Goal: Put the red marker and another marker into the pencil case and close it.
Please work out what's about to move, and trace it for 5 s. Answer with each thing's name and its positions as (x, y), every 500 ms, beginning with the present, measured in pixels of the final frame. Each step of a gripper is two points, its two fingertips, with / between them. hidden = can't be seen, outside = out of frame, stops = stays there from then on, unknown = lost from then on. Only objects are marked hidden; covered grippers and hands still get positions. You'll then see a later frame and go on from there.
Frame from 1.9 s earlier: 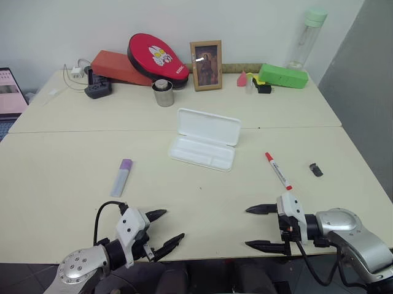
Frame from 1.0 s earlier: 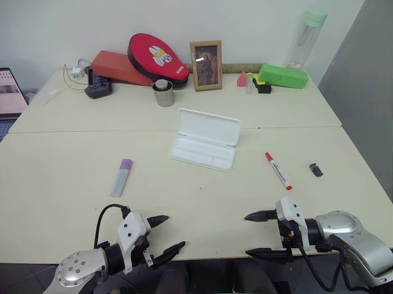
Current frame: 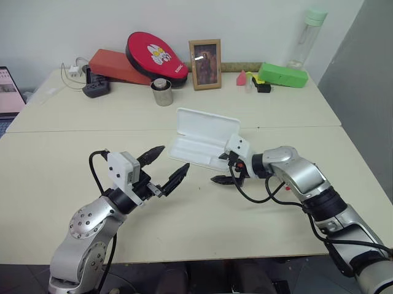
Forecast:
white pencil case: (205, 140) (205, 140) (206, 140) (189, 165) stops
red marker: (278, 171) (278, 171) (278, 171) (278, 171) (278, 171) (278, 171) (278, 171) (276, 170) (275, 169) (222, 166) (199, 171)
left gripper: (165, 146)/(189, 163) (165, 142)/(190, 158) (163, 145)/(189, 160) (156, 168)/(181, 185) (155, 166)/(180, 183) (173, 157)/(196, 176) (204, 151)/(222, 175) (213, 147)/(230, 172) (210, 145)/(227, 170) (164, 165)/(185, 185) (141, 172)/(165, 190)
right gripper: (219, 157)/(210, 179) (217, 164)/(211, 177) (216, 167)/(214, 171) (214, 189)/(214, 192) (210, 186)/(211, 192) (215, 163)/(213, 187) (270, 151)/(254, 168) (280, 162)/(267, 170) (275, 164)/(269, 169) (221, 162)/(219, 168) (197, 168)/(197, 174)

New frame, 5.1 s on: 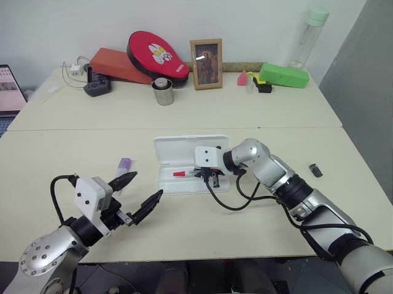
purple-capped marker: (121, 176) (119, 178) (118, 178) (117, 178) (117, 178) (124, 179) (156, 182) (174, 184) (175, 187) (177, 190) (177, 192)
left gripper: (138, 172)/(163, 190) (144, 166)/(169, 184) (125, 165)/(153, 175) (108, 177)/(134, 176) (109, 178)/(127, 178) (118, 179)/(131, 180) (154, 178)/(162, 189) (173, 178)/(175, 190) (175, 177)/(176, 191) (178, 172)/(179, 193) (188, 164)/(191, 191)
right gripper: (195, 170)/(194, 176) (193, 157)/(193, 176) (185, 154)/(188, 187) (199, 150)/(198, 182) (202, 145)/(199, 175) (205, 145)/(202, 176) (224, 149)/(220, 180) (235, 149)/(226, 179) (238, 149)/(227, 178) (240, 147)/(228, 176) (251, 147)/(240, 173)

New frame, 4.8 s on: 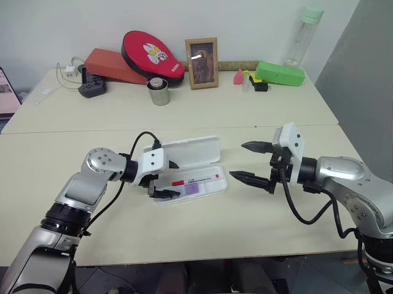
small black eraser: hidden hidden hidden (314, 170) (280, 174) (245, 178) (217, 183) (214, 184) stops
left gripper: (179, 167)/(181, 194) (200, 158)/(206, 186) (221, 150)/(231, 178) (238, 143)/(251, 172) (216, 151)/(229, 180) (194, 160)/(208, 188) (176, 167)/(190, 194) (169, 162)/(185, 187) (139, 149)/(161, 169) (116, 138)/(142, 154) (122, 141)/(146, 159)
right gripper: (241, 145)/(229, 173) (266, 151)/(256, 173) (292, 157)/(283, 173) (312, 164)/(305, 171) (278, 168)/(273, 175) (245, 172)/(240, 179) (218, 175)/(213, 183) (211, 162)/(210, 186) (202, 130)/(199, 150) (196, 121)/(194, 128) (198, 147)/(197, 150)

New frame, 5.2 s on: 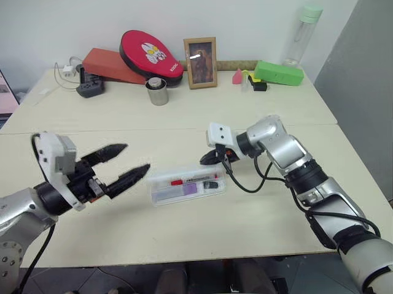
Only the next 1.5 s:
left gripper: (128, 145)/(150, 165) (141, 156)/(160, 178) (115, 142)/(139, 153) (91, 138)/(117, 148)
right gripper: (200, 160)/(200, 163) (203, 173)/(204, 176) (230, 129)/(227, 134) (265, 134)/(250, 149)

